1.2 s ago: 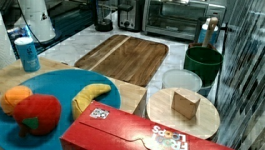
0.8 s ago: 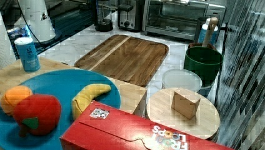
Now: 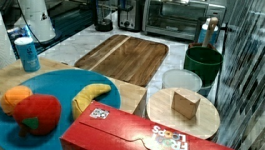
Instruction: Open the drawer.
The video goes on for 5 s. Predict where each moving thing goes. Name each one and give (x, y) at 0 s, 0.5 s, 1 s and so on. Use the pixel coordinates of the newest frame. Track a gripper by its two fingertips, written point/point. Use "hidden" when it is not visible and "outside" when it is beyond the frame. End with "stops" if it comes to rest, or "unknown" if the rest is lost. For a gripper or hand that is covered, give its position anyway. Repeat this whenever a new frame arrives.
wooden drawer: (72, 100) (72, 100) (72, 100) (72, 100) (72, 100) (72, 100) (72, 100) (72, 100) (73, 100) (75, 97) (85, 87)
black robot gripper: (104, 8)/(123, 9) (107, 25)/(124, 19) (99, 37)/(114, 27) (95, 47)/(109, 36) (96, 57)/(109, 46) (95, 67)/(109, 57) (88, 74)/(104, 66) (85, 77)/(103, 69) (86, 77)/(104, 69) (89, 75)/(108, 68) (100, 67)/(116, 61)

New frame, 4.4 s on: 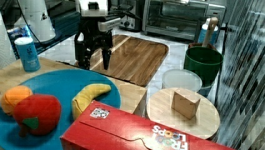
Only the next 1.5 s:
wooden drawer: (73, 99) (83, 89) (94, 78) (104, 67)
black robot gripper: (87, 77)/(106, 70) (98, 69)/(114, 62) (109, 61)/(123, 55) (121, 53)/(131, 47)

